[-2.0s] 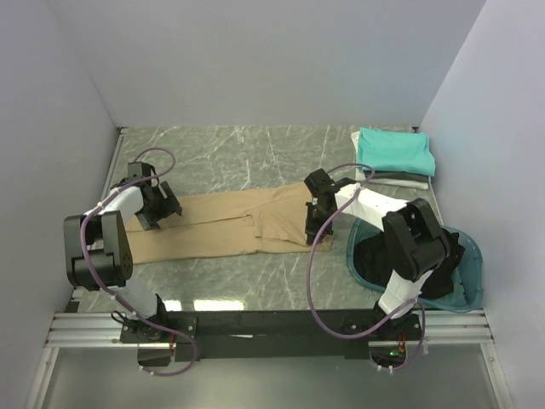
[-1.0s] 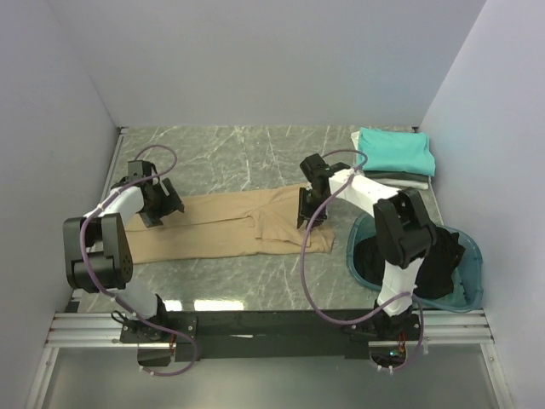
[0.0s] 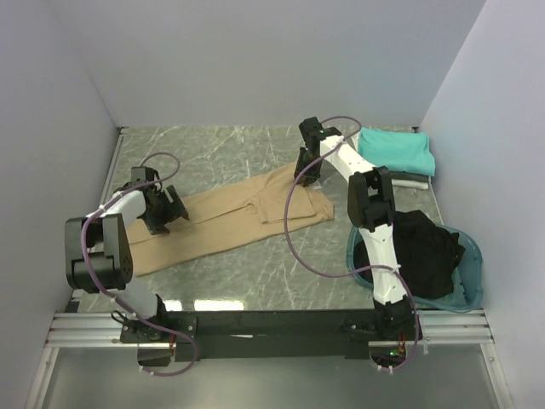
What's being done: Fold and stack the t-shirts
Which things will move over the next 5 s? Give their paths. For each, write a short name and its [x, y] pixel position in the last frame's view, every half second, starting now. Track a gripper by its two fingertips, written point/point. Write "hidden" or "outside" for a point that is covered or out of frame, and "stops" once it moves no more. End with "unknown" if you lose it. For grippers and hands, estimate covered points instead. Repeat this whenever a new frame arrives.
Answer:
tan t-shirt: [229, 218] [227, 219] [227, 219] [229, 219] [233, 218] [237, 219] [241, 220] [245, 222] [245, 222] [245, 222] [252, 225]
robot's left gripper: [169, 231]/[189, 218] [169, 230]/[190, 218] [189, 230]/[212, 222] [204, 242]/[226, 237] [215, 240]/[237, 236] [237, 241]/[258, 235] [245, 242]/[267, 237] [237, 241]/[260, 236] [235, 251]/[258, 247] [238, 262]/[260, 260] [251, 268]/[272, 263]
robot's right gripper: [297, 182]/[304, 184] [298, 167]/[306, 170] [304, 199]/[312, 201] [305, 206]/[313, 209] [308, 187]/[316, 189] [306, 172]/[313, 175] [301, 160]/[309, 165] [296, 157]/[306, 161] [293, 180]/[301, 184] [294, 181]/[302, 185] [294, 176]/[300, 179]

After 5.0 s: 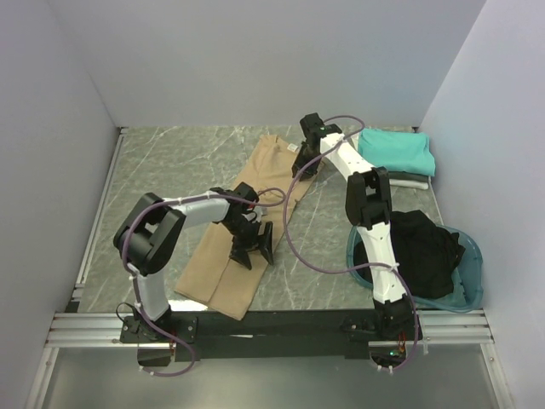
tan t-shirt: [252, 225] [263, 227] [270, 227] stops
robot's left gripper: [252, 268]/[273, 263] [274, 267]/[293, 262] [288, 265]/[307, 261] [264, 229]/[284, 226] [211, 265]/[233, 258] [203, 286]/[223, 277] [205, 295]/[225, 287] [206, 300]/[227, 293] [207, 300]/[229, 294] [209, 302]/[228, 297] [212, 306]/[224, 303]
robot's right gripper: [294, 176]/[300, 179] [295, 172]/[302, 175] [292, 163]/[303, 169] [311, 140]/[323, 148] [298, 228]/[312, 232] [286, 304]/[299, 305] [285, 313]/[295, 314] [287, 317]/[297, 318] [288, 318]/[298, 319] [291, 319]/[292, 319] [291, 319]/[292, 319]

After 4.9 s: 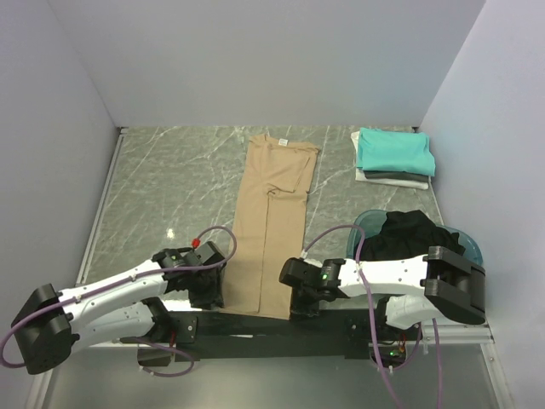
tan t-shirt: [270, 227] [270, 227] [270, 227] [270, 227] [272, 227] [274, 225] [276, 210] [277, 199] [277, 192] stops
robot's left gripper: [212, 306]/[224, 303] [214, 305]/[226, 303] [216, 308]/[225, 307] [221, 306]/[225, 306] [228, 302]/[228, 302] [233, 294]/[233, 294] [239, 265]/[239, 265] [241, 217]/[241, 217] [242, 192]/[242, 192] [238, 186]/[247, 183] [226, 200]/[241, 194]
robot's right gripper: [291, 319]/[292, 319] [291, 319]/[292, 319] [291, 317]/[292, 317] [293, 317]/[294, 318] [299, 318]/[299, 318] [303, 309]/[303, 309] [306, 268]/[306, 269] [310, 223]/[310, 223] [309, 200]/[310, 200] [306, 197]/[311, 199] [305, 189]/[316, 193]

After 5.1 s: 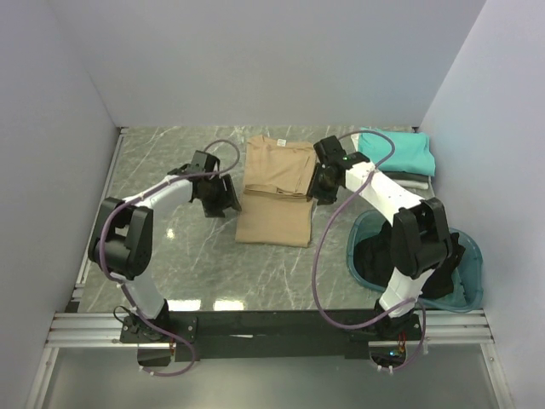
tan t-shirt: [277, 192] [277, 192] [277, 192] [277, 192] [277, 192] [277, 192] [277, 193] [277, 193] [277, 194] [275, 200] [273, 211]
robot's left gripper: [225, 214]/[241, 208] [230, 227]/[246, 221] [226, 233]/[242, 227] [229, 237]/[244, 231] [230, 240]/[245, 234] [230, 240]/[245, 235] [233, 239]/[244, 236] [238, 238]/[240, 238] [240, 238]/[240, 238] [237, 244]/[237, 244] [232, 249]/[232, 249]
robot's right gripper: [307, 199]/[317, 203] [296, 201]/[304, 203] [289, 180]/[296, 182] [304, 218]/[312, 221] [301, 238]/[310, 241] [301, 241]/[309, 244] [302, 244]/[304, 245] [302, 245]/[303, 245] [303, 246]/[304, 246] [304, 254]/[305, 254] [305, 259]/[305, 259]

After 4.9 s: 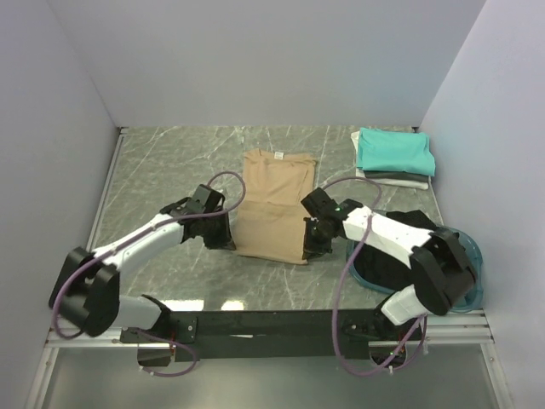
tan t-shirt: [274, 207] [270, 219] [271, 222] [274, 216] [274, 212] [273, 210] stops
robot's left gripper: [235, 246]/[235, 246] [228, 264]/[228, 264] [231, 248]/[231, 248] [236, 225]/[236, 225] [236, 205]/[236, 205] [235, 195]/[235, 195] [235, 192]/[235, 192] [217, 186]/[231, 175] [221, 207]/[235, 197] [232, 207]/[245, 198] [237, 202]/[242, 199]
robot's right gripper: [304, 258]/[305, 258] [308, 273]/[309, 273] [311, 250]/[311, 251] [313, 214]/[314, 214] [310, 194]/[311, 194] [307, 185]/[307, 185] [304, 184]/[305, 184] [294, 162]/[317, 170] [296, 193]/[318, 202] [306, 195]/[325, 203] [302, 194]/[319, 201]

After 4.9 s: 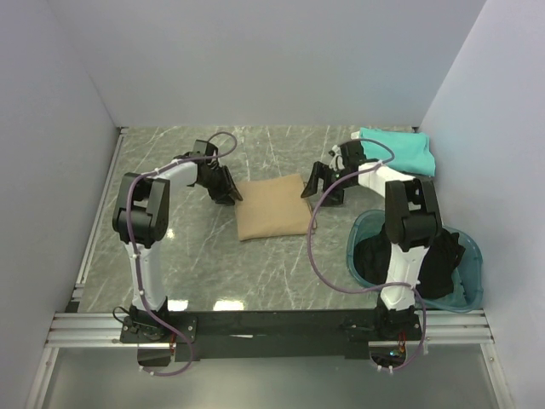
tan t-shirt: [273, 207] [274, 207] [275, 207] [279, 207] [307, 183] [333, 162] [355, 149] [368, 142] [375, 136] [382, 132] [384, 135]
robot's left gripper: [236, 202]/[242, 198] [241, 201]/[242, 201] [244, 201]/[244, 201] [242, 202]/[253, 195] [234, 205]/[245, 197] stops
robot's right gripper: [302, 196]/[320, 203] [297, 188]/[312, 195] [288, 188]/[298, 192] [298, 190]/[298, 190] [320, 157]/[321, 157] [341, 133]/[343, 133] [358, 116]/[360, 116] [367, 115]/[369, 114] [376, 105]/[378, 104] [390, 104]/[392, 104] [397, 108]/[399, 107]

